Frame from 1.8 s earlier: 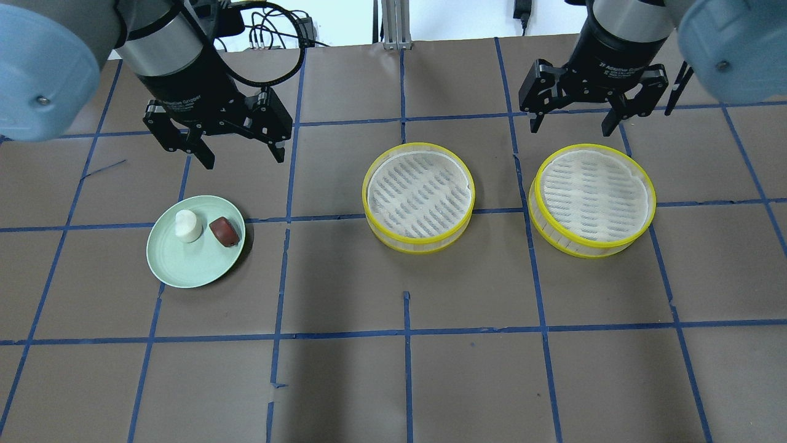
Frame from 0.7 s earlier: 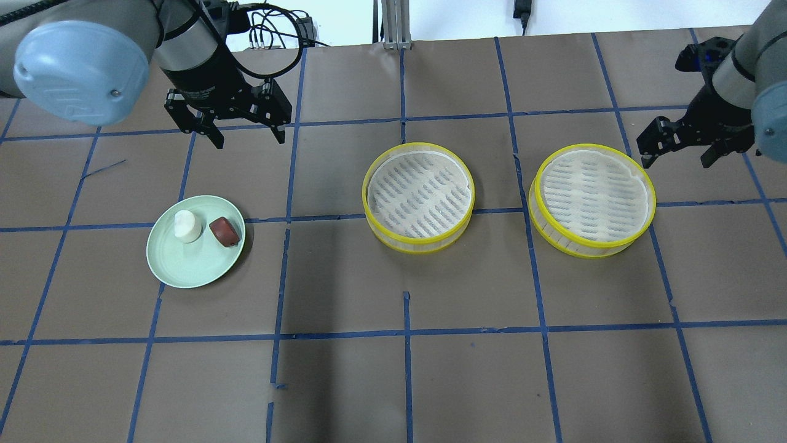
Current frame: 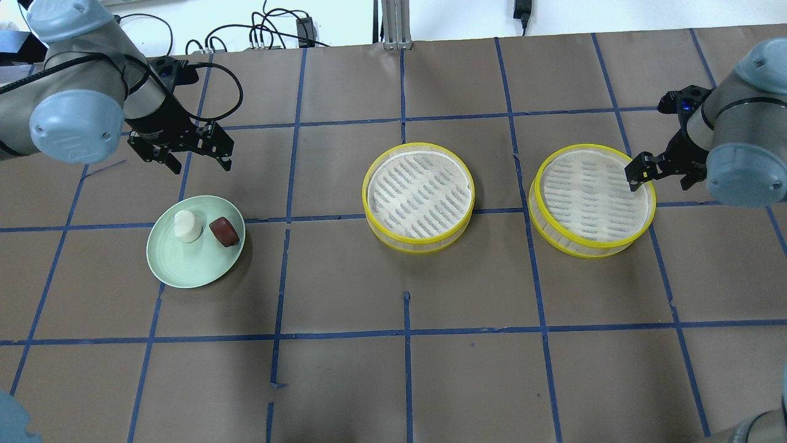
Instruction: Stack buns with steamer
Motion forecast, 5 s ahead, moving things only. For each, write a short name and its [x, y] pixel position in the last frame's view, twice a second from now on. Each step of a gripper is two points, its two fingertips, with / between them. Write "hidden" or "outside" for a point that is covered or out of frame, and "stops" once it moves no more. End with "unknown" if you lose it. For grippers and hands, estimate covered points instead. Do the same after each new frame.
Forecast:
white bun: [187, 225] [187, 225] [187, 225] [187, 226] [182, 218] [190, 192] [292, 171] [361, 171] [407, 178] [420, 187] [423, 194]
yellow-rimmed steamer tray: [592, 201] [592, 201] [592, 201] [592, 201] [590, 201] [586, 203] [591, 205] [600, 202] [611, 197] [614, 191] [604, 184]
robot's left gripper: [182, 171]/[228, 167] [166, 183]/[209, 180] [164, 215]/[205, 210] [173, 228]/[206, 221] [186, 223]/[190, 222] [180, 190]/[183, 189] [289, 160]/[293, 159] [389, 172]/[392, 170] [402, 179]/[415, 172] [392, 184]/[425, 165] [390, 180]/[426, 161]
robot's right gripper: [633, 184]/[681, 183] [621, 191]/[665, 189] [622, 193]/[664, 190] [623, 193]/[662, 191] [629, 194]/[654, 193] [636, 194]/[645, 193] [642, 192]/[646, 191] [657, 188]/[661, 188] [669, 183]/[674, 183] [677, 174]/[683, 173] [673, 168]/[679, 168]

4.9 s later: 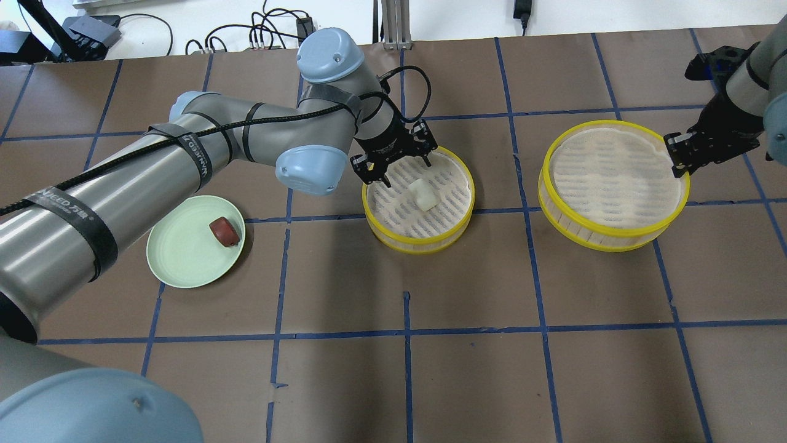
yellow-rimmed steamer tray: [614, 186] [549, 173] [483, 162] [431, 170] [421, 176] [419, 178] stops
robot's left gripper: [390, 182]/[426, 162] [343, 156]/[386, 137] [232, 142]/[281, 131] [206, 156]/[256, 148] [207, 165]/[256, 156] [207, 167]/[256, 159] [208, 168]/[256, 160] [209, 168]/[257, 160] [205, 159]/[255, 150] [212, 167]/[260, 158] [213, 169]/[258, 161]
robot's right gripper: [675, 170]/[681, 170] [637, 152]/[642, 152] [543, 156]/[549, 156] [489, 168]/[494, 169] [479, 173]/[484, 174] [475, 175]/[480, 175] [474, 177]/[479, 178] [467, 180]/[484, 182] [475, 159]/[524, 164] [506, 157]/[559, 163] [513, 150]/[566, 157]

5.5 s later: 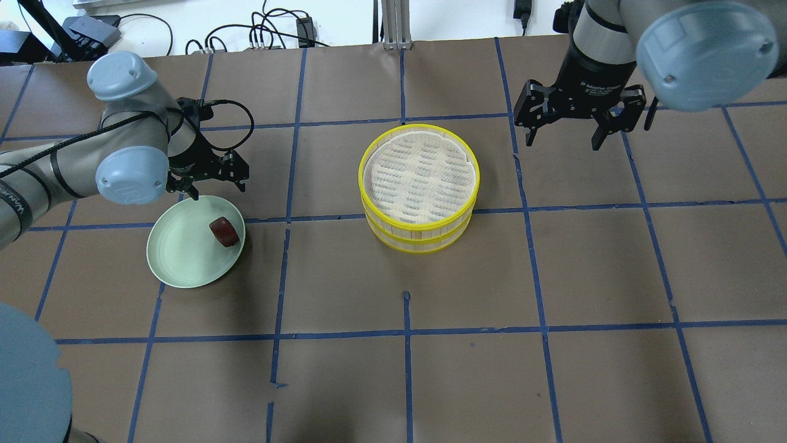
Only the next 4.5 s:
brown bun: [224, 231] [222, 231] [219, 231] [218, 206] [286, 160] [383, 141] [409, 155] [403, 161] stops
robot's left gripper: [199, 196]/[242, 188] [197, 228]/[236, 218] [210, 231]/[228, 226] [216, 202]/[220, 200] [280, 152]/[284, 150] [378, 136]/[382, 134] [405, 149]/[414, 143] [378, 141]/[421, 119] [250, 132]/[303, 121] [177, 148]/[239, 143]
robot's right gripper: [529, 140]/[590, 144] [539, 136]/[603, 140] [540, 136]/[604, 140] [543, 136]/[607, 140] [550, 133]/[616, 136] [549, 133]/[615, 135] [548, 133]/[614, 135] [550, 129]/[615, 131] stops

